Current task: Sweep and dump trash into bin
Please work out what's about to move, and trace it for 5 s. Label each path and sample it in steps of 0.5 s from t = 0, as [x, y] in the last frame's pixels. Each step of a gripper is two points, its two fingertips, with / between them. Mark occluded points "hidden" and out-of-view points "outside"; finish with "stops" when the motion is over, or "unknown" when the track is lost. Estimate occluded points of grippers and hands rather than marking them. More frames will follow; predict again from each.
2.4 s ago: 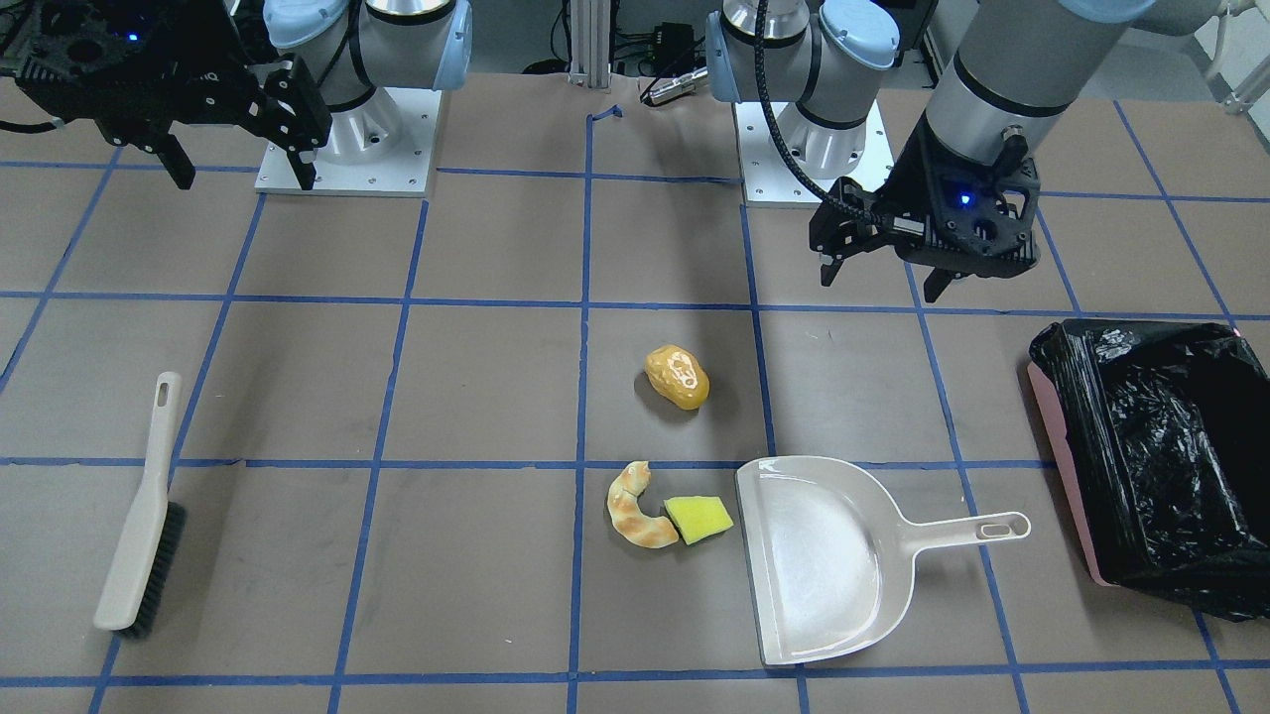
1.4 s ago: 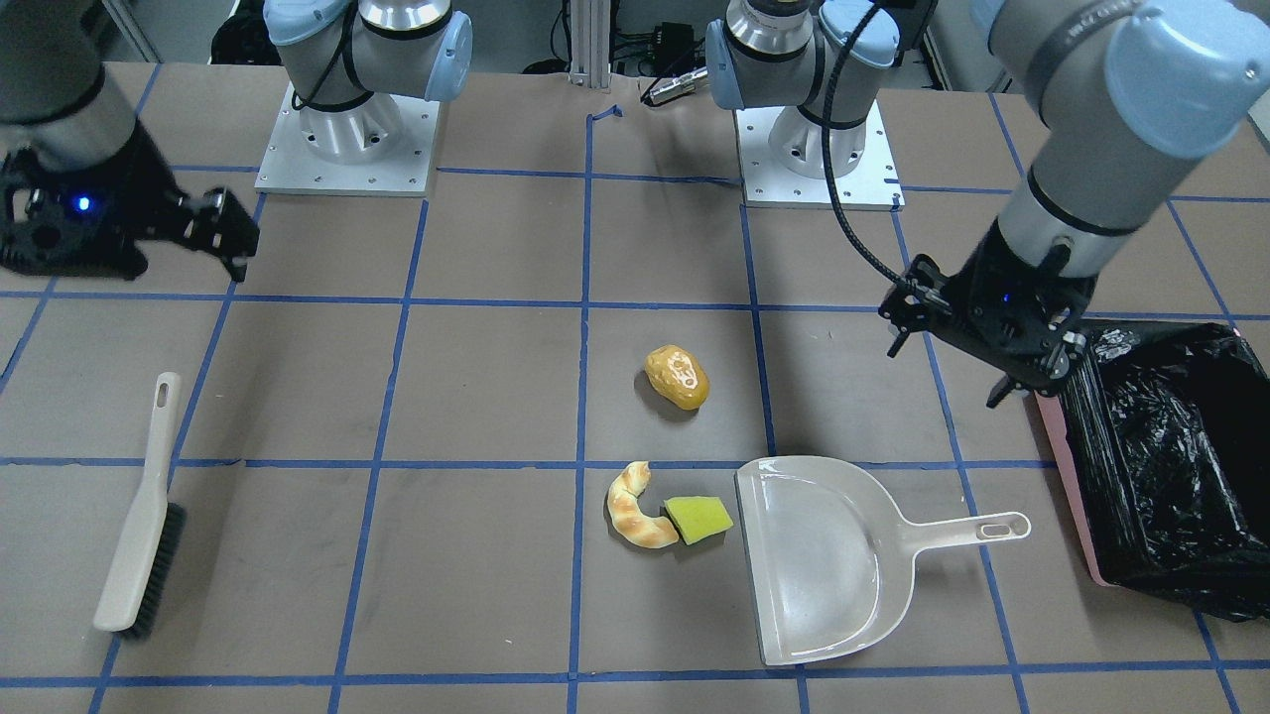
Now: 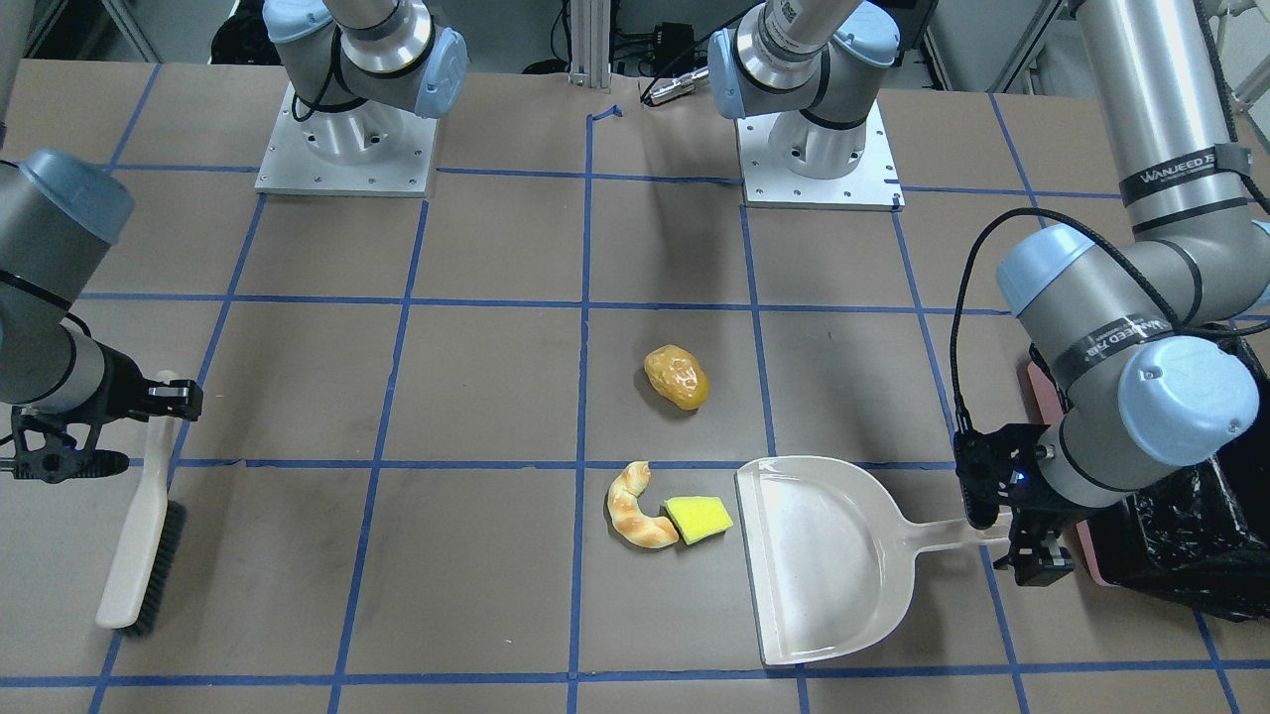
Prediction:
white hand brush: [143, 524] [137, 524] [165, 525] [260, 528] [410, 500] [536, 478] [596, 494] [706, 531] [715, 541] [687, 536] [587, 472]
white dustpan: [839, 553] [839, 553] [840, 554] [841, 557] [837, 548] [823, 528] [823, 526] [823, 526] [827, 518] [830, 503] [814, 438]
curved croissant: [635, 510] [635, 510] [635, 510] [635, 510] [635, 510] [635, 510] [672, 525] [755, 560] [790, 552] [806, 529] [790, 467]
yellow sponge piece: [696, 518] [696, 518] [696, 518] [696, 518] [696, 518] [696, 518] [731, 529] [808, 554] [838, 548] [851, 529] [833, 469]
robot's left gripper: [996, 564]/[980, 487] [993, 565]/[973, 490] [975, 564]/[950, 491] [966, 555]/[949, 510] [965, 541]/[955, 514] [948, 518]/[939, 492] [945, 515]/[936, 489] [945, 516]/[936, 490] [946, 516]/[937, 490] [953, 496]/[946, 470] [926, 425]/[921, 401]
robot's right gripper: [196, 413]/[148, 413] [185, 411]/[162, 411] [182, 411]/[158, 409] [317, 402]/[293, 399] [485, 378]/[464, 372] [588, 371]/[569, 364] [646, 379]/[626, 372] [738, 417]/[718, 412] [803, 420]/[782, 416] [712, 415]/[690, 411] [603, 334]/[581, 329]

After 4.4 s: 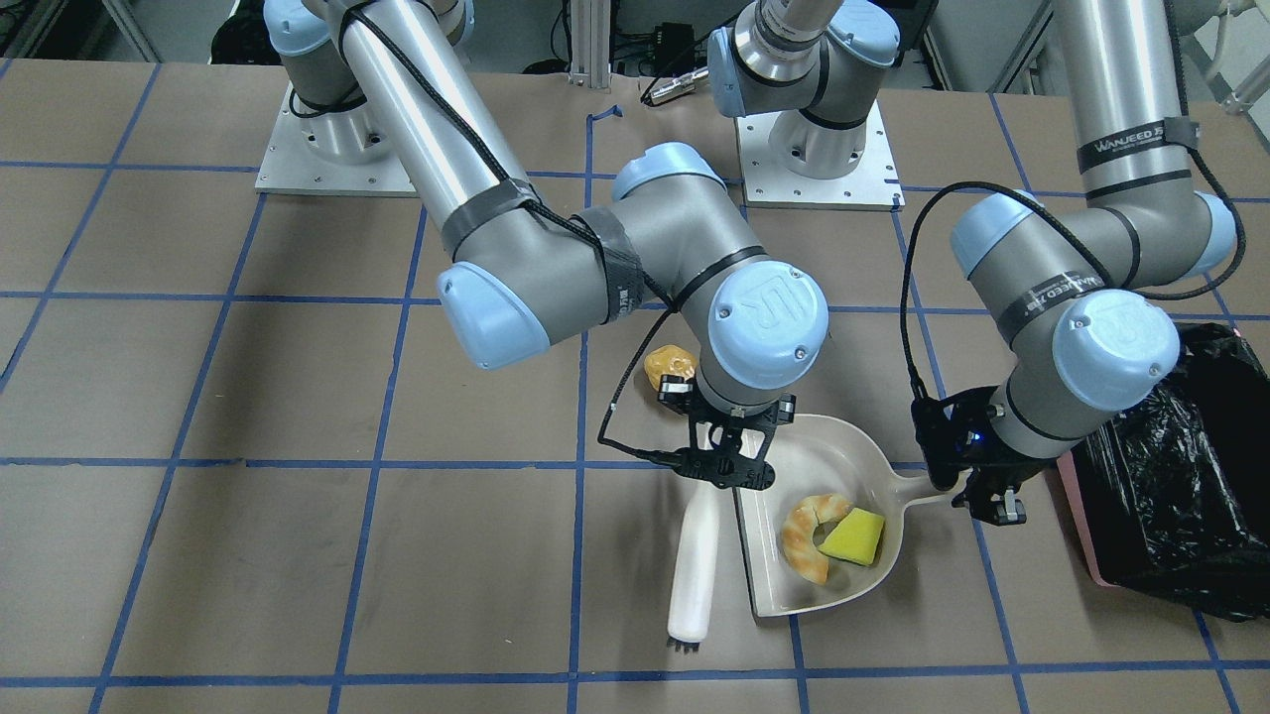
white hand brush: [698, 543] [598, 479] [576, 414] [603, 349] [639, 318] [689, 341] [739, 364] [744, 366] [722, 354] [561, 402] [393, 453]
white dustpan: [831, 510] [816, 445] [808, 411] [805, 396] [804, 387] [804, 387] [804, 387] [807, 394] [813, 406] [889, 413] [968, 419]
golden brown potato: [677, 377] [677, 377] [677, 377] [677, 377] [694, 384] [740, 401] [786, 418] [807, 432] [811, 444] [910, 450] [1014, 455]
curved croissant: [808, 535] [792, 474] [784, 441] [782, 426] [782, 417] [789, 419] [795, 422] [798, 429] [798, 440] [883, 446] [972, 453]
yellow sponge piece: [853, 535] [835, 475] [826, 442] [823, 426] [823, 416] [827, 416] [832, 416] [838, 422] [845, 432] hidden hidden
robot's left gripper: [953, 502]/[945, 476] [929, 432]/[924, 408] [916, 387]/[911, 364] [918, 385]/[913, 362] [915, 385]/[910, 362] [913, 385]/[908, 362] [914, 386]/[909, 363] [921, 390]/[916, 367] [927, 399]/[920, 375] [947, 406]/[937, 382] [1055, 400]/[1038, 376]
robot's right gripper: [727, 419]/[705, 415] [609, 348]/[588, 342] [584, 265]/[564, 259] [631, 222]/[613, 216] [664, 218]/[646, 213] [693, 254]/[675, 251] [755, 279]/[737, 278] [770, 287]/[752, 286] [735, 266]/[716, 264] [649, 268]/[629, 265] [476, 317]/[453, 313]

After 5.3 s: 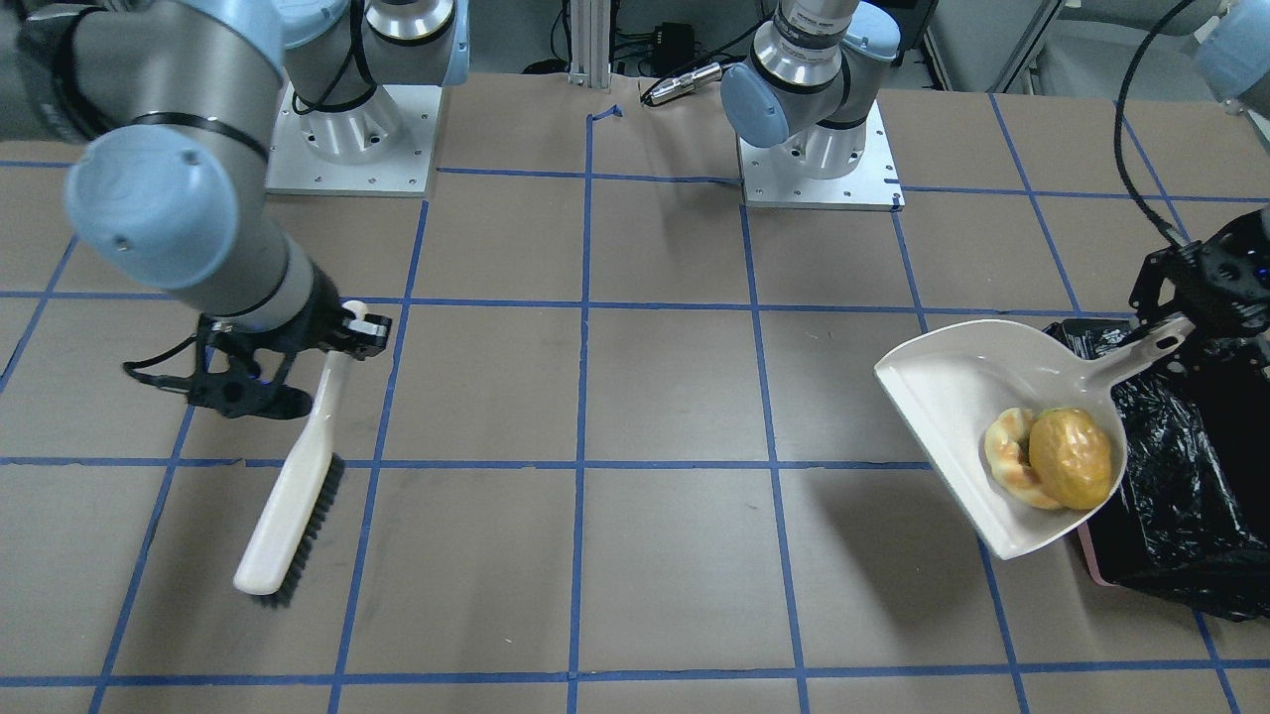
white hand brush: [300, 482] [248, 499] [196, 517] [144, 535] stops
white dustpan: [1012, 422] [1091, 395] [1170, 367] [1250, 339] [1261, 348] [1264, 364] [1256, 390] [1222, 422] [1124, 470] [974, 525] [889, 552]
golden brown potato: [1072, 458] hidden hidden hidden hidden [1158, 529] [1155, 528] [1153, 528] hidden [1153, 528] [1153, 528]
curved croissant: [1022, 456] [1100, 431] [1178, 406] [1256, 380] [1194, 417] [1140, 445] [1129, 438] [1121, 434] hidden hidden hidden
robot's left gripper: [1139, 375]/[1118, 351] [1268, 313]/[1246, 291] outside outside outside outside outside outside outside [1107, 531]/[1091, 503] [998, 574]/[988, 545]
robot's right gripper: [365, 350]/[341, 346] [207, 423]/[184, 423] [175, 428]/[151, 429] [180, 423]/[157, 423] [180, 422]/[142, 422] [171, 403]/[79, 402] [231, 366]/[126, 367] [321, 270]/[216, 265] [347, 229]/[241, 228] stops

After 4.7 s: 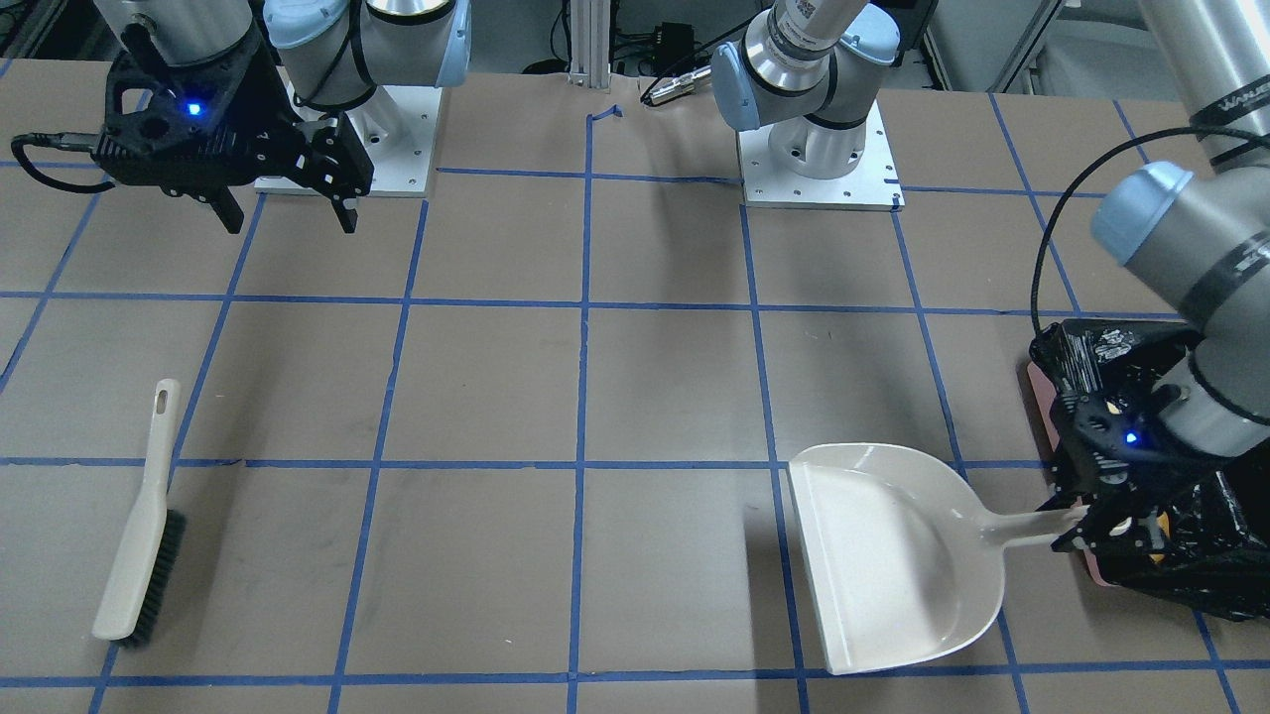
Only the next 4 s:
white dustpan: [907, 549] [874, 554] [842, 558] [809, 563] stops
robot's left gripper: [1039, 554]/[1026, 525] [983, 581]/[976, 552] [954, 583]/[948, 554] [928, 577]/[923, 549] [953, 585]/[934, 508] [974, 519]/[928, 439] [956, 440]/[884, 372] [931, 355]/[838, 314] [920, 256]/[824, 242]

